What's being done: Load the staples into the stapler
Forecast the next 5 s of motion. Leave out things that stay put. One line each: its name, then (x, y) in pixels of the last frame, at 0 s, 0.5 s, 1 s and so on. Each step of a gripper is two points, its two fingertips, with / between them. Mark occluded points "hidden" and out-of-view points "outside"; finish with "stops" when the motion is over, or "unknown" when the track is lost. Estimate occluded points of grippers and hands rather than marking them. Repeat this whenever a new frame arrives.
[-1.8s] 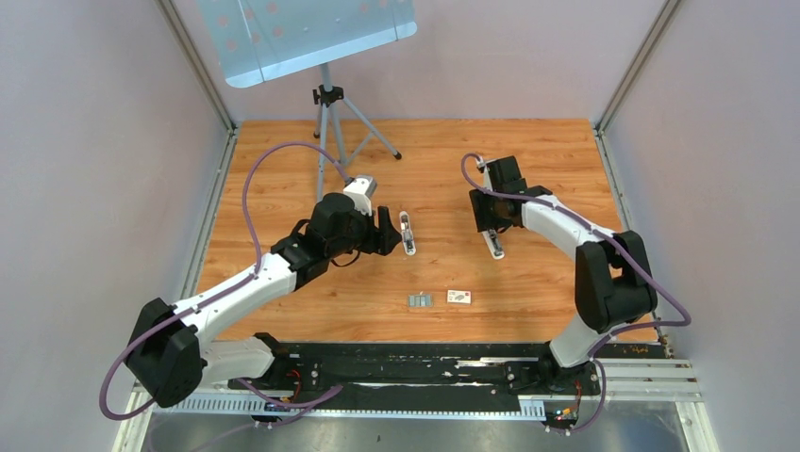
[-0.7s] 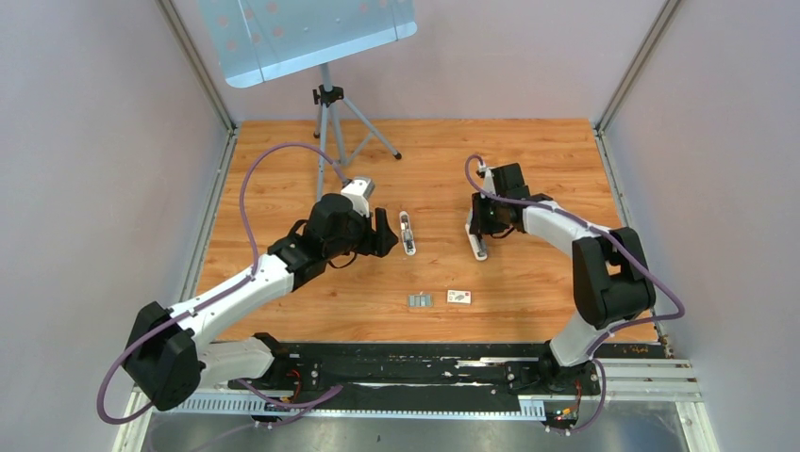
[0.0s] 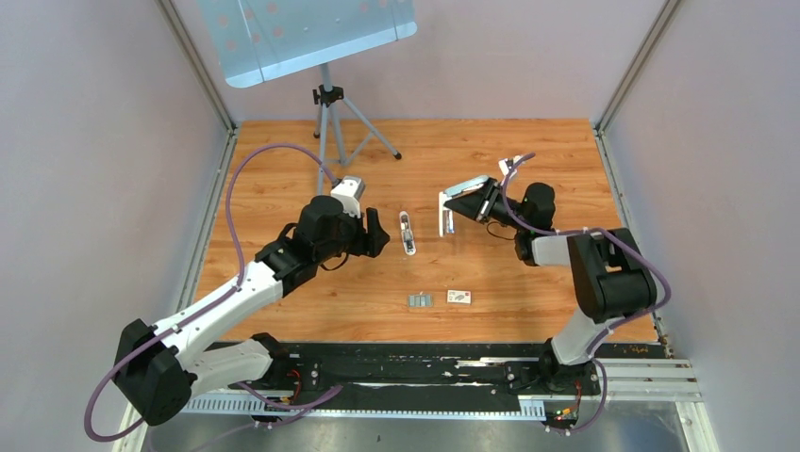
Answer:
light blue and white stapler: (456, 204) (458, 204) (456, 200) (454, 196) (451, 209) (448, 214) (447, 213) (444, 217) (442, 230) (443, 228) (459, 215)
robot's left gripper: (366, 231)/(388, 236) (367, 233)/(389, 239) (423, 225)/(437, 230) (444, 222)/(451, 224) (444, 227)/(448, 227) (438, 232)/(444, 232) (436, 228)/(444, 228) (429, 233)/(438, 235) (426, 248)/(434, 251) (424, 245)/(433, 247) (448, 234)/(454, 234)
robot's right gripper: (446, 203)/(447, 204) (447, 201)/(447, 203) (443, 198)/(443, 200) (441, 199)/(440, 200) (441, 206)/(440, 209) (446, 225)/(446, 233) (451, 243)/(452, 255) (457, 243)/(457, 256) (459, 237)/(460, 249) (464, 222)/(470, 230) (452, 220)/(457, 223)

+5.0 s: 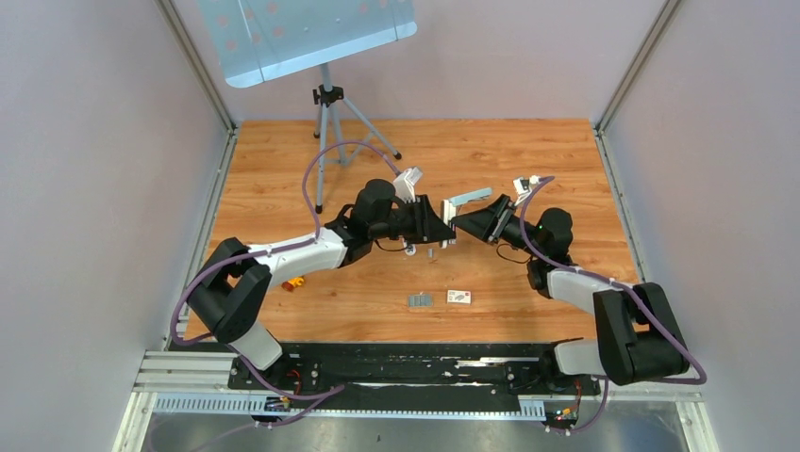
light blue and white stapler: (460, 214) (461, 212) (466, 210) (486, 216) (490, 242) stops
robot's left gripper: (449, 234)/(455, 234) (452, 237)/(457, 236) (440, 235)/(454, 236) (394, 239)/(423, 246) (367, 242)/(392, 245) (394, 240)/(413, 243) (422, 241)/(435, 244) (424, 246)/(436, 248) (427, 246)/(438, 248) stops
robot's right gripper: (452, 219)/(456, 222) (450, 213)/(451, 215) (451, 210)/(452, 211) (482, 221)/(487, 222) (487, 245)/(493, 245) (482, 246)/(496, 245) (484, 240)/(501, 240) (487, 255)/(496, 255) (490, 253)/(500, 253) (491, 252)/(501, 252) (474, 257)/(486, 258)

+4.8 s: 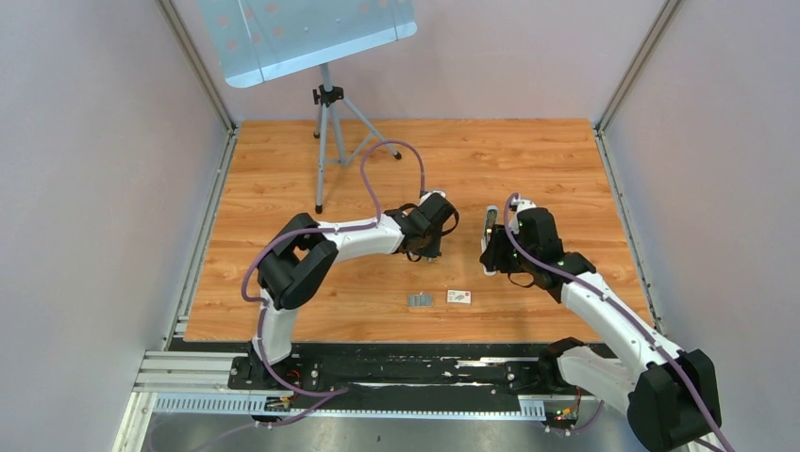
small silver staple strip: (431, 257) (436, 237) (445, 231) (446, 229) (446, 227) (445, 227) (445, 226) (458, 229) (468, 231) hidden hidden
robot's left gripper: (431, 251)/(434, 251) (436, 230)/(438, 229) (444, 223)/(445, 222) (446, 219)/(447, 218) (446, 221)/(446, 220) (445, 221)/(446, 220) (443, 223)/(445, 221) (413, 208)/(431, 207) (359, 228)/(391, 235) (317, 236)/(354, 249) (311, 237)/(348, 250)
robot's right gripper: (482, 258)/(494, 258) (458, 245)/(464, 245) (452, 230)/(452, 230) (452, 229)/(451, 228) (446, 229)/(445, 228) (444, 230)/(443, 230) (443, 231)/(443, 230) (448, 233)/(449, 233) (472, 263)/(475, 264) (463, 269)/(467, 269) (463, 270)/(470, 270)

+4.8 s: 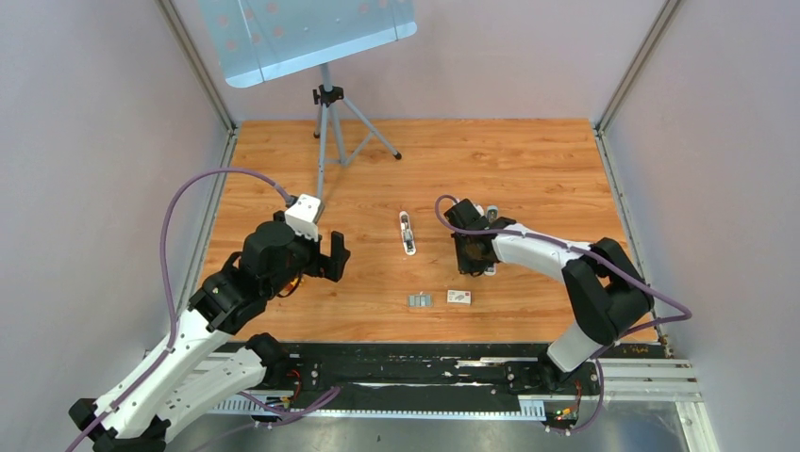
robot's right gripper: (465, 271)/(469, 270) (461, 268)/(467, 267) (463, 267)/(467, 267) (479, 254)/(482, 254) (491, 252)/(495, 252) (490, 258)/(494, 258) stops

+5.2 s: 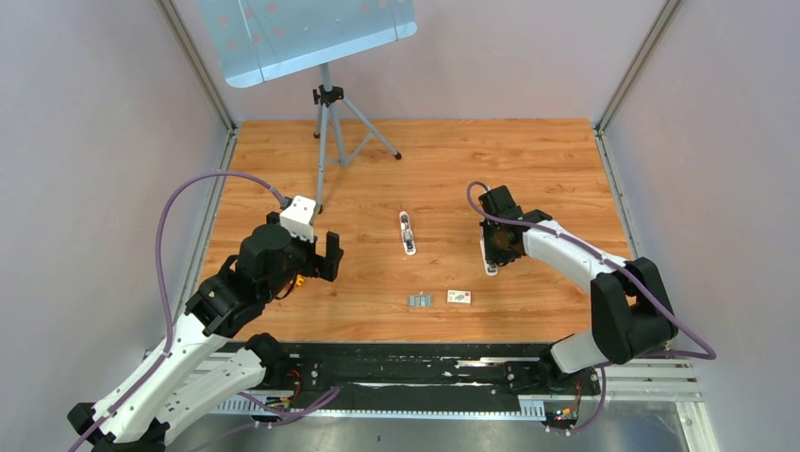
robot's left gripper: (304, 236)/(342, 250) (304, 236)/(342, 250) (304, 236)/(342, 250) (304, 236)/(342, 250) (304, 236)/(342, 250) (315, 235)/(351, 248) (397, 213)/(416, 219) (440, 198)/(452, 199) (461, 197)/(471, 196) (478, 209)/(486, 210) (487, 223)/(495, 224)

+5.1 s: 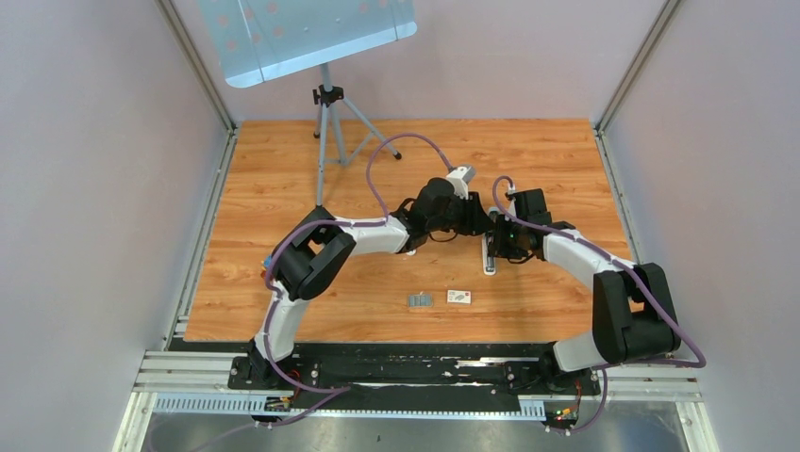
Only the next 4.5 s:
robot's left gripper: (487, 223)/(494, 224) (466, 222)/(480, 225) (482, 248)/(506, 260) (477, 255)/(494, 264) (475, 256)/(484, 261) (477, 256)/(483, 260) (476, 256)/(483, 260) (465, 246)/(484, 255) (471, 244)/(483, 250) (473, 247)/(484, 253)
robot's right gripper: (491, 253)/(497, 254) (494, 236)/(505, 237) (493, 199)/(514, 203) (491, 199)/(512, 203) (498, 202)/(511, 204) (500, 210)/(513, 213) (500, 221)/(508, 223) (501, 227)/(512, 230) (491, 238)/(501, 241) (490, 243)/(500, 247)

